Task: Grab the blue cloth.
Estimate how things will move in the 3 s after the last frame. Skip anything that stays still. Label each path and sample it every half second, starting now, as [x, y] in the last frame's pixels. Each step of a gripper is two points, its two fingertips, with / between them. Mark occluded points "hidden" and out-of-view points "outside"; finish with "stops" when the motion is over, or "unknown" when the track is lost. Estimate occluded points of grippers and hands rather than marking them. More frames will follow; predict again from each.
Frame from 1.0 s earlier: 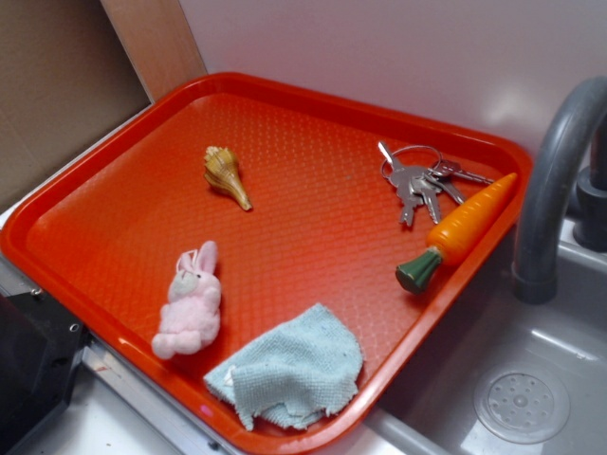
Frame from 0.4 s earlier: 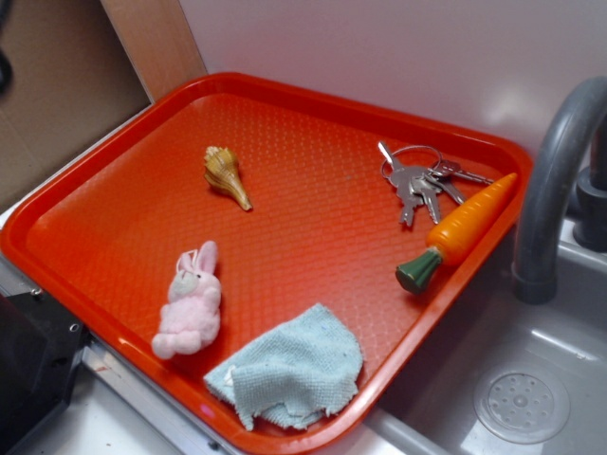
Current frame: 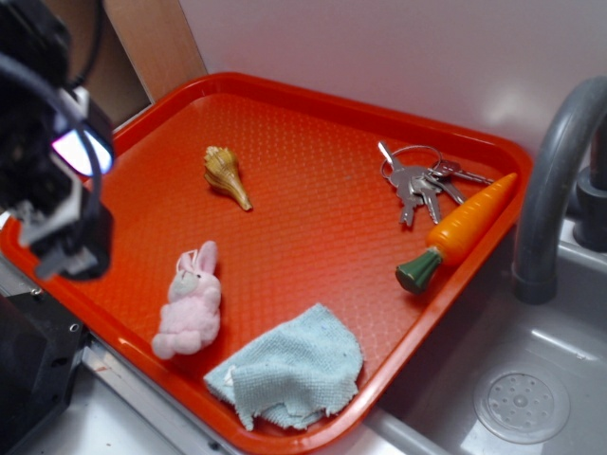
light blue cloth: [289, 368] [289, 368] [289, 368] [289, 368] [289, 368] [254, 363] [218, 351]
robot's right gripper: [114, 161]/[106, 234] [186, 234]/[132, 312] [189, 234]/[135, 311] [271, 331]/[229, 421] [343, 368]/[312, 450] [293, 358]/[277, 399] [241, 316]/[232, 339]

